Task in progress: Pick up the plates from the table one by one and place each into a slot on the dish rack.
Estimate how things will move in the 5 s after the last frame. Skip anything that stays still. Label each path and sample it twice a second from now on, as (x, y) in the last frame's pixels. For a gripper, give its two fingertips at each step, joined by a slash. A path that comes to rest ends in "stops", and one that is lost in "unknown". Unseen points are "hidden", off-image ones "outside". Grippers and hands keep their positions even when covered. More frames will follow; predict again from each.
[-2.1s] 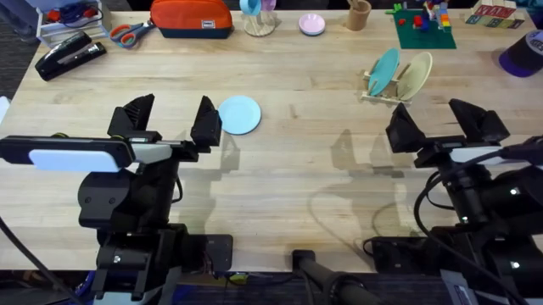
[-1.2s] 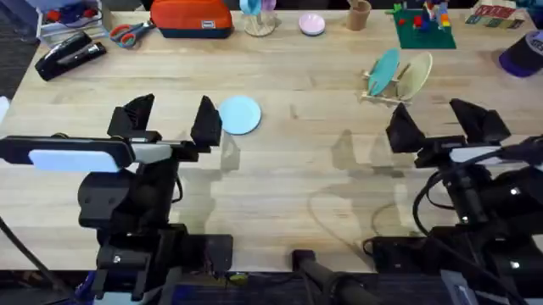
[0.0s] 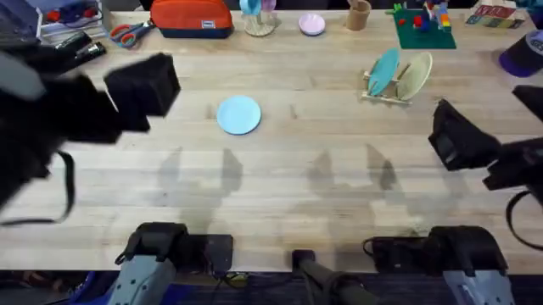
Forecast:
left gripper: (76, 53)/(168, 56) (141, 22)/(175, 20) (176, 14)/(185, 10) (178, 14)/(182, 12) (184, 24)/(188, 22) (191, 34)/(194, 33) (199, 44)/(201, 43) (207, 57)/(209, 55) (209, 83)/(211, 82) (217, 104)/(218, 102) (223, 113)/(224, 111)
right gripper: (442, 100)/(514, 88) (443, 77)/(504, 68) (441, 53)/(475, 53) (427, 56)/(461, 56) stops

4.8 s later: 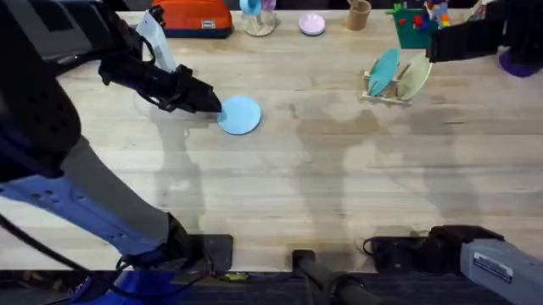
right gripper: (427, 52)/(461, 53) (427, 52)/(461, 53) (427, 50)/(459, 52) (402, 48)/(439, 57) (359, 58)/(398, 70) (316, 75)/(353, 85) (273, 92)/(307, 101) (247, 102)/(279, 110) (233, 105)/(266, 114) (232, 108)/(257, 115) (238, 109)/(252, 114)

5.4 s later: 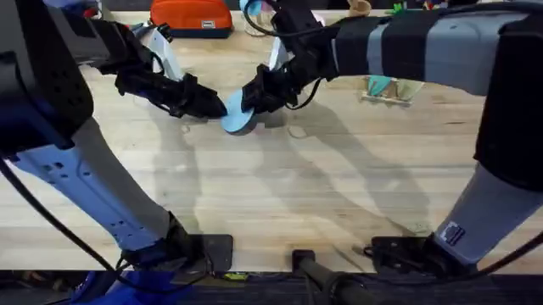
light blue plate: (238, 110) (239, 110) (252, 92) (282, 65) (330, 41) (349, 30) (359, 26) (380, 20) (427, 36) (447, 52) (442, 61)
left gripper: (226, 115)/(227, 114) (220, 106)/(222, 105) (207, 93)/(209, 91) (189, 95)/(191, 93) (175, 103)/(179, 101) (173, 105)/(195, 105) (172, 105)/(200, 106) stops
right gripper: (243, 109)/(248, 112) (245, 109)/(249, 111) (257, 90)/(261, 92) (287, 65)/(291, 67) (335, 45)/(340, 48) (352, 36)/(357, 39) (361, 30)/(366, 33) (380, 24)/(385, 27) (424, 35)/(429, 37) (445, 48)/(449, 51) (440, 54)/(444, 56)

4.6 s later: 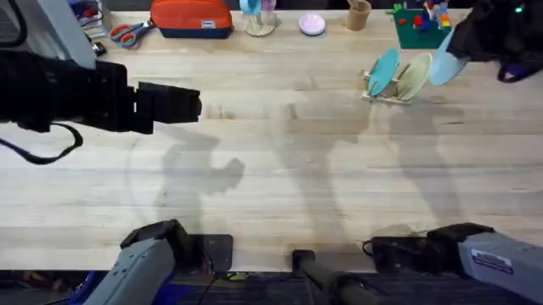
light blue plate: (450, 54) (441, 62) (438, 57) (442, 53) (440, 54) (426, 59) (421, 59) (419, 60) stops
right gripper: (448, 50)/(452, 53) (438, 54)/(443, 57) (435, 51)/(439, 53) (438, 48)/(442, 51) (436, 49)/(440, 51) (423, 54)/(428, 57) (419, 54)/(423, 57) (416, 55)/(420, 57) stops

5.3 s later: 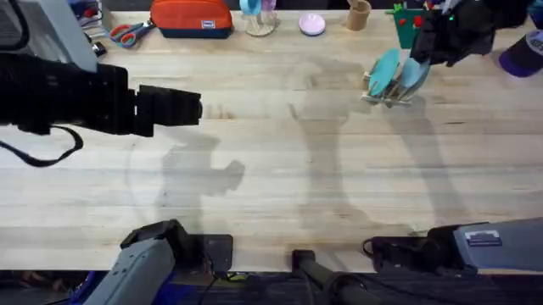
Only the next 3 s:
light blue plate: (417, 64) (407, 72) stops
right gripper: (413, 58)/(417, 61) (404, 67)/(408, 69) (401, 69)/(407, 72) (399, 69)/(408, 72) (402, 64)/(420, 67) (419, 45)/(461, 56) (408, 51)/(463, 61)

